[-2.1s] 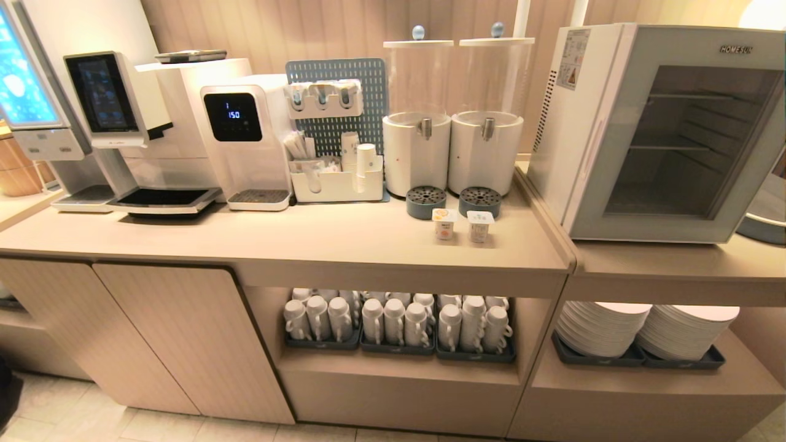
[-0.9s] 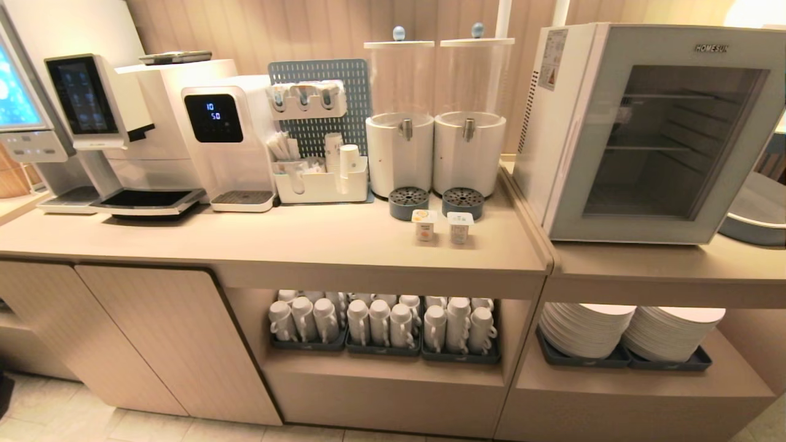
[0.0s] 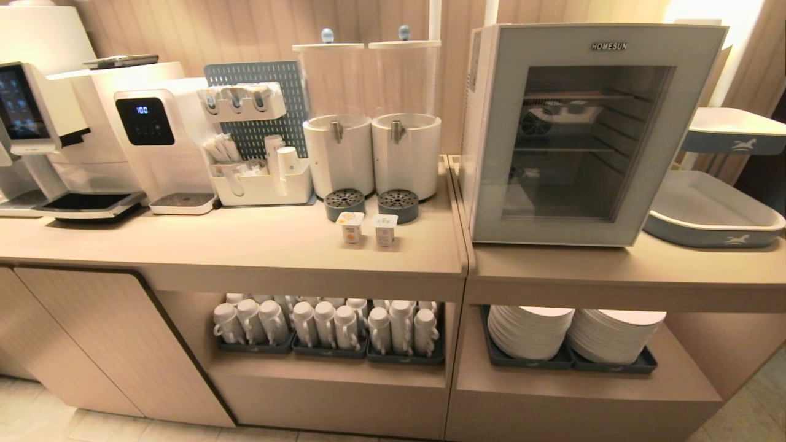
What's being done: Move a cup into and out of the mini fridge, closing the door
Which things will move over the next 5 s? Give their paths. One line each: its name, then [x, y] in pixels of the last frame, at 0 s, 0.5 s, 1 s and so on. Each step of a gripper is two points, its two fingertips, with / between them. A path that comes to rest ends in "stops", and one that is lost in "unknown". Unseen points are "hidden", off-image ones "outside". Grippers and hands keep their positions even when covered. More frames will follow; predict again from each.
mini fridge glass door: [581, 141] [533, 142] [483, 142] [462, 143] [460, 149] [468, 157] stops
white yogurt cup with blue print: [386, 230] [344, 231] [304, 232] [289, 231] [279, 240] [271, 253] [268, 259] stops
robot's left gripper: outside outside outside outside outside outside outside outside [133, 127]/[135, 126] [214, 214]/[214, 215] [277, 173]/[280, 188]

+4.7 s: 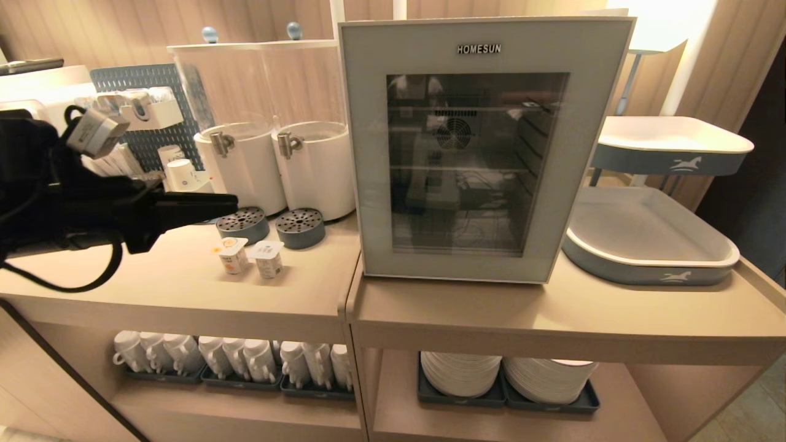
mini fridge glass door: [472, 161] [472, 161] [472, 161] [472, 161] [472, 161] [472, 161] [472, 162] [475, 168] [479, 173] [483, 178] [488, 182]
robot's left gripper: [234, 200]/[234, 206] [297, 163]/[301, 179] [335, 173]/[343, 193] [347, 172]/[356, 192] [356, 163]/[366, 182] [357, 173]/[366, 187] [360, 174]/[368, 187] [362, 179]/[367, 192] [352, 193]/[355, 214] [360, 231]/[356, 275] [406, 252]/[410, 334]

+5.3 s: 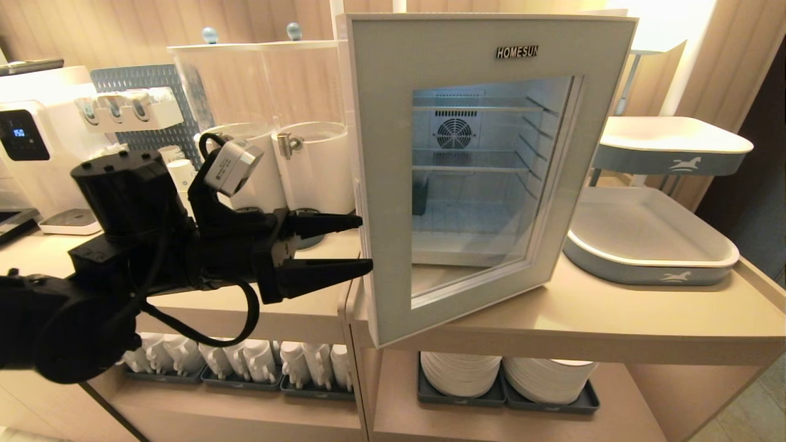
mini fridge glass door: [488, 182] [487, 181] [486, 180] [491, 184] [490, 184] [486, 180] [506, 186] [521, 193] [521, 193] [521, 193] [556, 203]
robot's left gripper: [359, 221]/[370, 266] [358, 229]/[370, 269] [364, 235]/[375, 276] [357, 244]/[364, 292] [362, 237]/[370, 283] [369, 236]/[380, 276] [408, 257]/[418, 312] [424, 306]/[428, 401] [399, 292]/[400, 388] [400, 237]/[419, 290] [438, 256]/[459, 316]

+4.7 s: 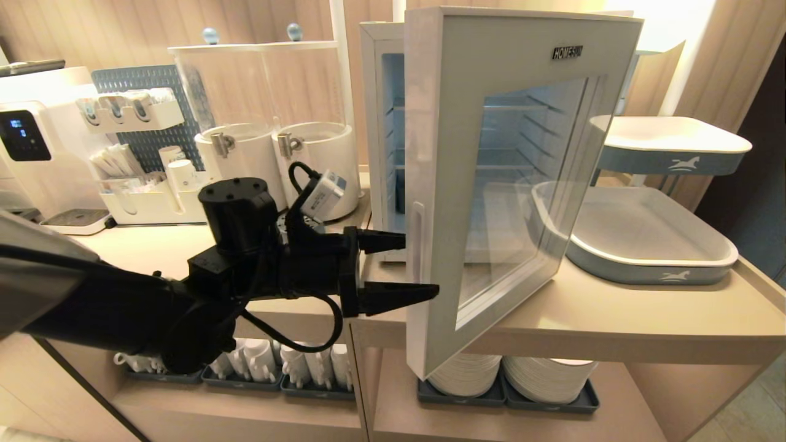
mini fridge glass door: [521, 193] [588, 212] [654, 231] [671, 229] [671, 228] [671, 228] [671, 228] [650, 209] [620, 184] [629, 182] [679, 183]
white yogurt cup with blue print: hidden hidden [268, 259] [268, 259] [268, 259] [268, 259] [268, 259] [276, 245] [287, 227] [301, 224] [337, 222]
robot's left gripper: [417, 240]/[437, 290] [477, 267]/[505, 353] [425, 264]/[481, 347] [172, 261]/[218, 272] outside outside outside stops

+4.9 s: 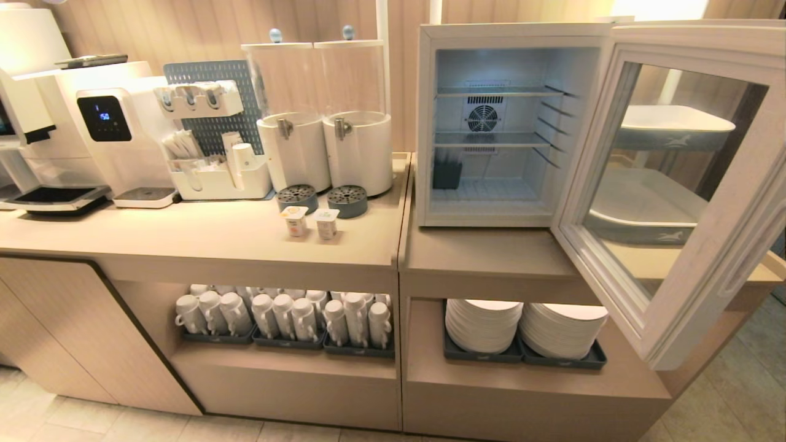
mini fridge glass door: [671, 183] [702, 182] [734, 180] [765, 180] [774, 186] [779, 209] [777, 250] [782, 264] hidden hidden hidden
white yogurt cup with blue print: [327, 222] [365, 222] [404, 221] [441, 221] [459, 227] [475, 236] [484, 254] [490, 270] stops
robot's right gripper: outside outside outside outside outside outside outside outside outside [771, 187]/[772, 187] [580, 275]/[596, 269]

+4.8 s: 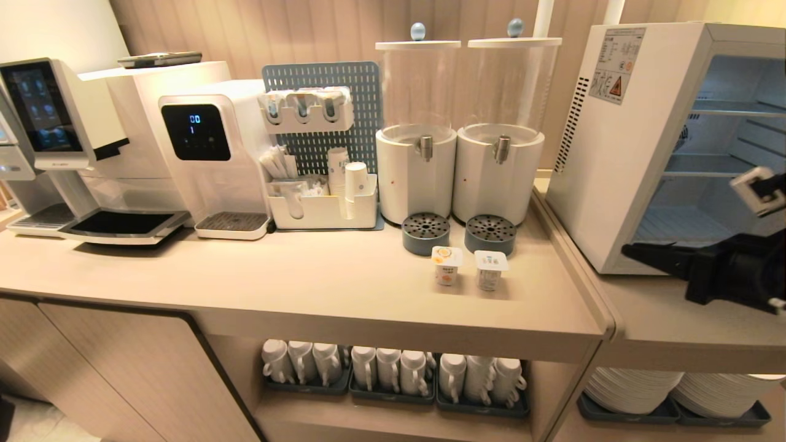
white yogurt cup with blue print: [490, 270] [490, 270] [490, 270] [490, 270] [490, 270] [490, 270] [492, 269] [496, 268] [499, 267] [531, 254] [651, 247]
robot's right gripper: [619, 249]/[629, 246] [552, 292]/[552, 292] [535, 298]/[536, 298] [513, 289]/[535, 277] [492, 284]/[521, 266] [480, 283]/[512, 262] [472, 279]/[504, 258] [474, 278]/[498, 263] [484, 273]/[494, 267] [507, 264]/[519, 257] [609, 252]/[627, 245]

